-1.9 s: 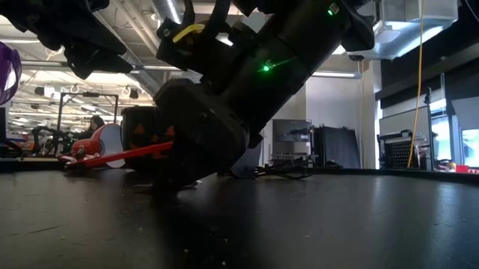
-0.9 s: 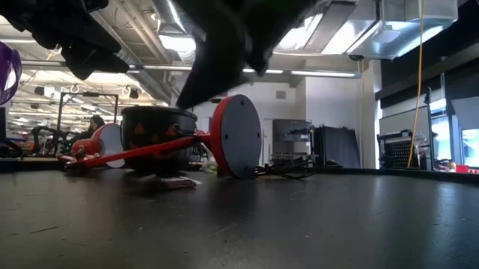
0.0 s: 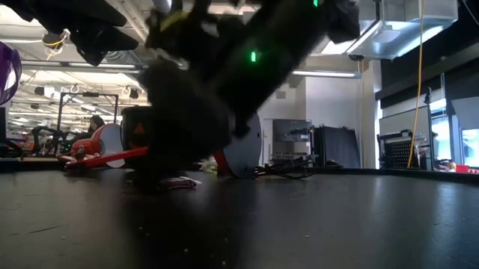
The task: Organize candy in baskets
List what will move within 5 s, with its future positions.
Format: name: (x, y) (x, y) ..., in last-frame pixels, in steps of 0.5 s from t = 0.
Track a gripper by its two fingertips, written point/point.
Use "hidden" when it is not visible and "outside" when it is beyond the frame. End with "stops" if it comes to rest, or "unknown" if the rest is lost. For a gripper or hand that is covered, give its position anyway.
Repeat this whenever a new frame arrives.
brown wrapped candy bar: (165, 183) (165, 182) (172, 164) (171, 112) (162, 82) (150, 50) (142, 40) (146, 36) (149, 31) hidden hidden
left gripper: (127, 21)/(138, 44) (127, 22)/(138, 44) (125, 21)/(138, 44) (121, 15)/(137, 39) (124, 17)/(144, 35) (132, 45)/(153, 57) (144, 31)/(158, 38) (145, 27)/(156, 32) (146, 22)/(154, 27) (142, 30)/(148, 30) (136, 43)/(141, 39)
right gripper: (140, 191)/(159, 180) (146, 192)/(158, 183) (158, 163)/(162, 160) (159, 86)/(164, 86) (154, 54)/(159, 55) (144, 21)/(148, 22) (136, 7)/(141, 9) outside outside outside outside

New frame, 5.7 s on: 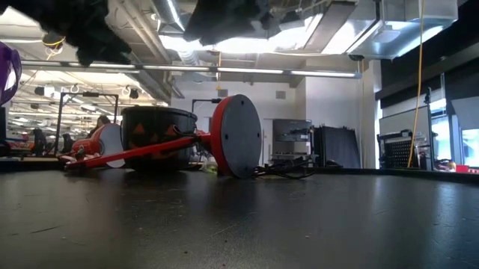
red desk lamp: (177, 143) (177, 143) (177, 143) (177, 143) (177, 143) (178, 142) (184, 134) (192, 120) (194, 112) (196, 104) (198, 100)
left gripper: (127, 60)/(131, 51) (118, 105)/(122, 98) (105, 145)/(113, 140) (107, 160)/(114, 154) (112, 170)/(117, 163) (113, 175)/(117, 168) (110, 162)/(117, 157) (110, 136)/(119, 131) (113, 118)/(121, 111) (115, 100)/(124, 92) (122, 85)/(132, 75)
right gripper: (184, 39)/(203, 45) (175, 53)/(193, 55) (174, 57)/(192, 57) (173, 56)/(191, 56) (171, 54)/(189, 55) (171, 54)/(188, 56) (174, 57)/(191, 58) (184, 60)/(201, 61) (203, 66)/(219, 66) (222, 71)/(236, 71) (230, 83)/(246, 83)

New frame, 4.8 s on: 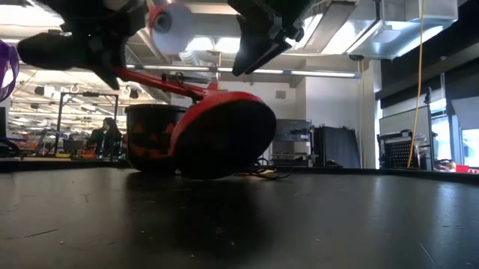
red desk lamp: (197, 99) (201, 100) (204, 101) (218, 104) (219, 111) (218, 114) (217, 114) (218, 114) (223, 114) stops
left gripper: (117, 90)/(126, 80) (131, 78)/(140, 67) (145, 67)/(155, 55) (163, 64)/(170, 47) (165, 68)/(177, 51) (157, 74)/(179, 57) (151, 72)/(178, 49) (149, 56)/(178, 21) (146, 41)/(163, 6) (143, 30)/(143, 19) outside
right gripper: (234, 75)/(247, 74) (224, 95)/(245, 97) (215, 114)/(242, 120) (227, 132)/(243, 136) (228, 151)/(241, 153) (232, 161)/(248, 162) (231, 161)/(249, 162) (231, 161)/(249, 162) (234, 161)/(251, 162) (235, 161)/(253, 162) (233, 150)/(242, 149)

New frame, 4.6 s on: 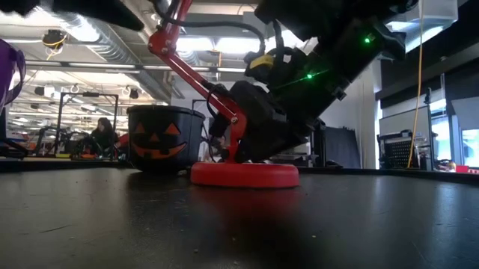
dark wrapped candy bar: hidden hidden hidden hidden hidden hidden hidden hidden hidden (243, 140) (261, 132)
left gripper: (143, 28)/(138, 22) outside outside outside outside (106, 24)/(99, 7) (110, 29)/(109, 13) (112, 33)/(112, 19) (113, 37)/(114, 25) (115, 40)/(115, 28) (115, 41)/(115, 28)
right gripper: (236, 161)/(253, 161) (233, 147)/(239, 146) (230, 93)/(249, 98) (240, 94)/(255, 100) (251, 95)/(261, 102) (257, 101)/(264, 109) (246, 132)/(255, 140) (236, 168)/(248, 168) (242, 162)/(246, 162) (247, 124)/(252, 126) (262, 84)/(266, 87)

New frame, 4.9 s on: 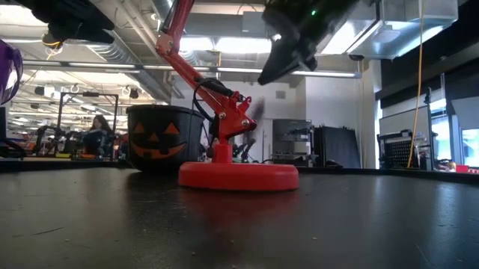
dark wrapped candy bar: (254, 120) (289, 178) (290, 178) (292, 175) (268, 133) (229, 73) (194, 27) (174, 13) (168, 21) (167, 25) (164, 23)
left gripper: (115, 40)/(115, 27) (118, 45)/(117, 31) (117, 49)/(115, 35) (117, 50)/(115, 36) (119, 46)/(116, 30) (126, 39)/(124, 21) (140, 35)/(137, 13) (166, 29)/(160, 3) (175, 32)/(184, 5) (177, 31)/(187, 12) (168, 25)/(172, 17)
right gripper: (258, 81)/(262, 84) (276, 96)/(281, 98) (284, 167)/(294, 166) (290, 179)/(298, 177) (273, 135)/(278, 135) (238, 74)/(243, 76) (202, 30)/(205, 34) (179, 16)/(183, 21) (172, 24)/(175, 29) (171, 20)/(179, 39) (182, 29)/(195, 51)

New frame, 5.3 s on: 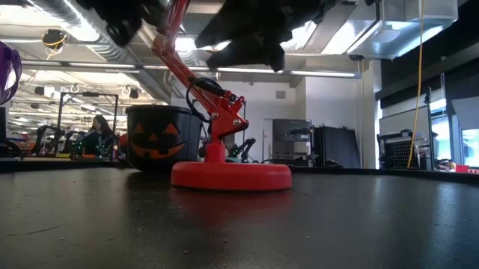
dark wrapped candy bar: (156, 19) (140, 31) (131, 47) (150, 74) (165, 95) hidden hidden hidden hidden hidden hidden
left gripper: (156, 19)/(159, 13) (139, 30)/(143, 25) (130, 45)/(134, 40) (149, 74)/(154, 69) (161, 86)/(167, 81) (146, 22)/(150, 19) (133, 8)/(137, 5) (131, 6)/(134, 3) (125, 4)/(128, 1) (125, 5)/(129, 2) (134, 10)/(138, 7)
right gripper: (195, 44)/(207, 64) (206, 53)/(217, 68) (213, 62)/(226, 72) (212, 64)/(224, 75) (212, 66)/(224, 77) (219, 74)/(231, 83) (219, 78)/(232, 87) (219, 86)/(232, 92) (218, 113)/(232, 119) (220, 135)/(236, 140) (227, 140)/(245, 144)

